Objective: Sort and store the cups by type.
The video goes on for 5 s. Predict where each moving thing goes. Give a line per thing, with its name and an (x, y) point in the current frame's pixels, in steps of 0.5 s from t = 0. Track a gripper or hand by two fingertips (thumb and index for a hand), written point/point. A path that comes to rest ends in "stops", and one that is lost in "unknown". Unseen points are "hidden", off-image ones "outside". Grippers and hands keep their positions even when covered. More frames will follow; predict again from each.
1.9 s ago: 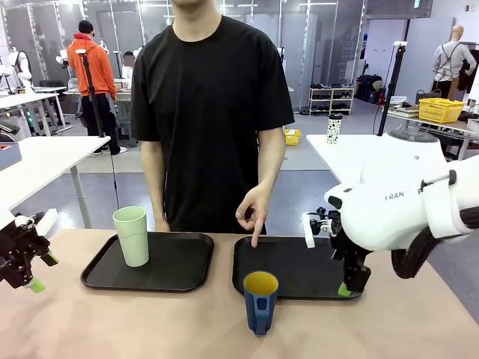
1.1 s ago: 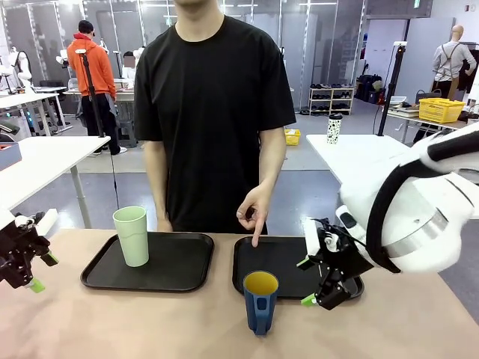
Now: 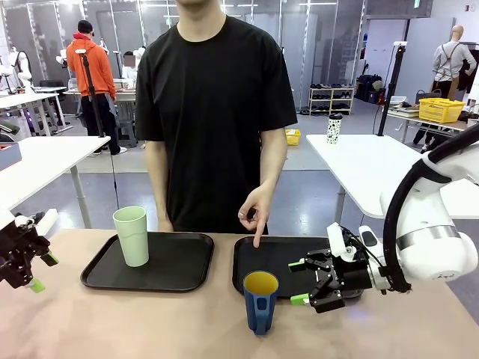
blue mug with yellow interior: (260, 301) (260, 301) (260, 301) (260, 301) (260, 301) (260, 301) (260, 301) (260, 300) (260, 295) (267, 278) (272, 267)
hand on the right: (241, 218)/(256, 247) (241, 218)/(256, 248) (240, 218)/(255, 248) (240, 218)/(255, 248) (240, 218)/(255, 248) (241, 219)/(256, 248) (241, 220)/(256, 249) (242, 220)/(256, 249) (241, 213)/(248, 228) (256, 223)/(261, 230) (268, 234)/(274, 243)
robot's right gripper: (289, 270)/(291, 300) (289, 273)/(291, 303) (280, 279)/(283, 307) (275, 283)/(279, 311) (269, 287)/(274, 315) (263, 287)/(268, 315) (253, 289)/(257, 317) (246, 293)/(249, 316) (245, 294)/(248, 314) (252, 271)/(254, 291) (257, 262)/(260, 282)

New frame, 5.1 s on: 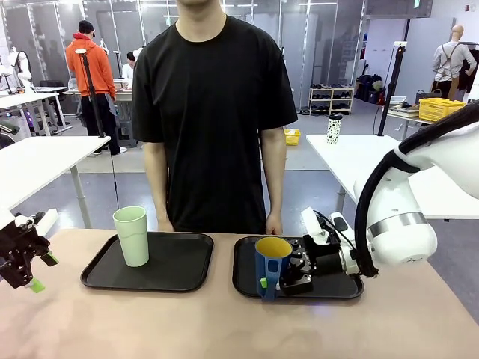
blue mug with yellow interior: (272, 267) (276, 267) (289, 253) (291, 249) (294, 246) (295, 248) (295, 251) stops
robot's right gripper: (257, 263)/(259, 282) (262, 263)/(264, 282) (276, 251)/(278, 268) (280, 239)/(282, 254) (283, 240)/(285, 254) (284, 245)/(284, 258) (284, 247)/(284, 260) (286, 249)/(285, 264) (289, 249)/(288, 265) (294, 249)/(292, 266) (306, 249)/(304, 265)

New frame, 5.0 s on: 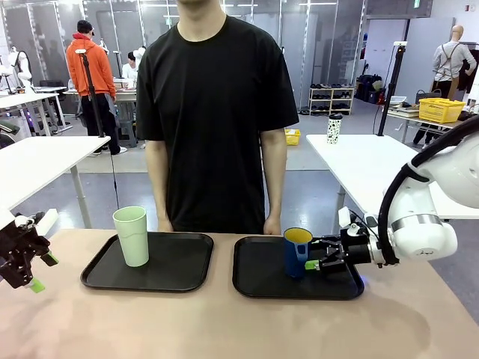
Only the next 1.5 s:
robot's right gripper: (306, 249)/(304, 265) (320, 250)/(318, 266) (349, 250)/(344, 267) (351, 251)/(346, 269)

